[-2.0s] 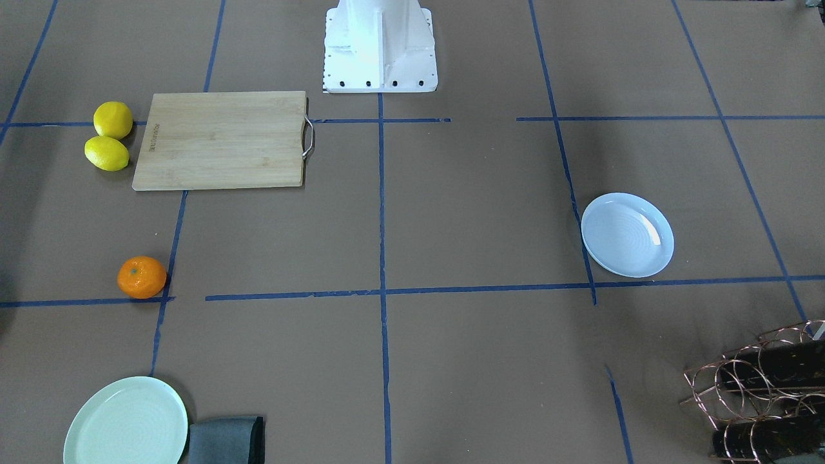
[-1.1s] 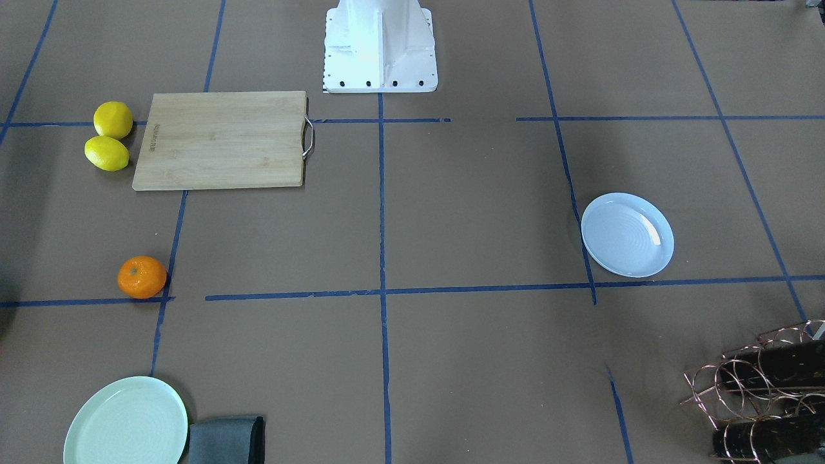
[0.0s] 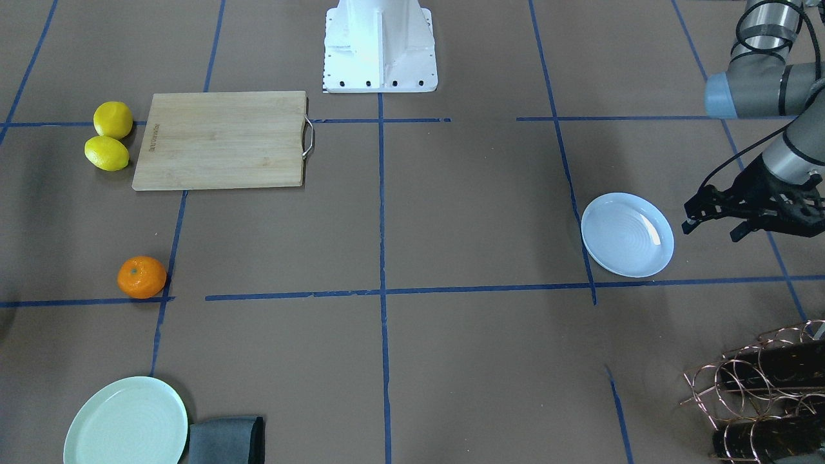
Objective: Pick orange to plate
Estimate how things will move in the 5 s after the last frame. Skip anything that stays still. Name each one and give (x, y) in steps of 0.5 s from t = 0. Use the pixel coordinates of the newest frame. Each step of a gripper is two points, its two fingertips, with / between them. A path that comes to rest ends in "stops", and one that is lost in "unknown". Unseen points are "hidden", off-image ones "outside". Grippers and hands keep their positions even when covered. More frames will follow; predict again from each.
pale blue plate: (627, 235) (627, 235) (625, 235) (623, 235) (619, 229) (612, 212) (578, 205) (498, 214) (427, 222) (411, 226) (394, 230)
robot's left gripper: (725, 241)/(680, 235) (696, 248)/(658, 244) (681, 246)/(648, 243) (671, 245)/(643, 241) (659, 243)/(651, 241) (649, 219)/(649, 219) (643, 212)/(642, 212) (525, 221)/(524, 221) (438, 209)/(438, 209) (430, 215)/(429, 215) (451, 220)/(427, 222)
robot's right gripper: outside outside outside outside outside outside outside (92, 246)/(41, 252) (132, 257)/(81, 263) (144, 257)/(94, 264) (158, 264)/(108, 270)

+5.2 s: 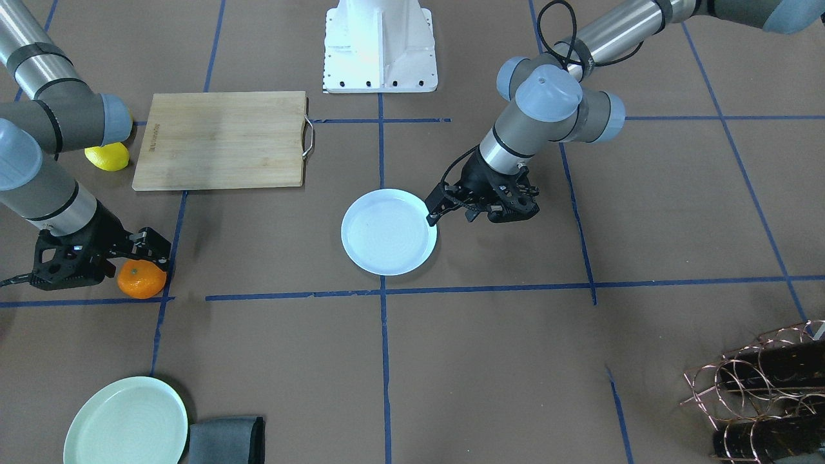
orange: (142, 277) (140, 277) (142, 279) (150, 282) (155, 282) (160, 281) (232, 261) (297, 245) (333, 239) (370, 233) (389, 229)
robot's left gripper: (464, 220)/(432, 223) (475, 214)/(438, 216) (476, 213)/(439, 216) (477, 214)/(440, 216) (477, 214)/(441, 216) (499, 214)/(462, 216) (581, 213)/(541, 208) (679, 209)/(633, 197) (709, 204)/(663, 189) (719, 204)/(673, 185) (756, 211)/(708, 196)
robot's right gripper: (166, 267)/(116, 274) (168, 272)/(119, 277) (171, 280)/(121, 285) (172, 284)/(122, 289) (172, 288)/(132, 292) (178, 285)/(138, 290) (260, 263)/(221, 264) (368, 235)/(332, 234) (403, 231)/(368, 230) (408, 221)/(362, 219) (338, 202)/(285, 199)

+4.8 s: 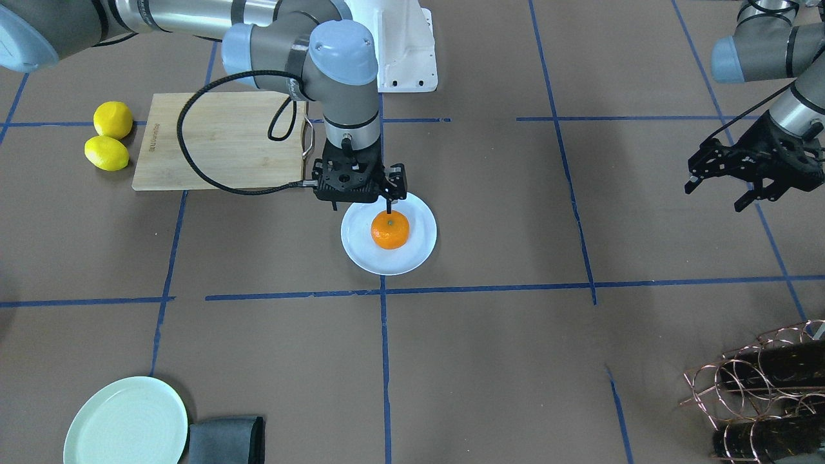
robot's left gripper: (735, 209)/(689, 192) (791, 211)/(740, 197) outside/(807, 186) outside outside stops
robot's right gripper: (385, 210)/(336, 207) (249, 203)/(187, 204) (104, 209)/(32, 218) outside outside outside outside outside outside stops

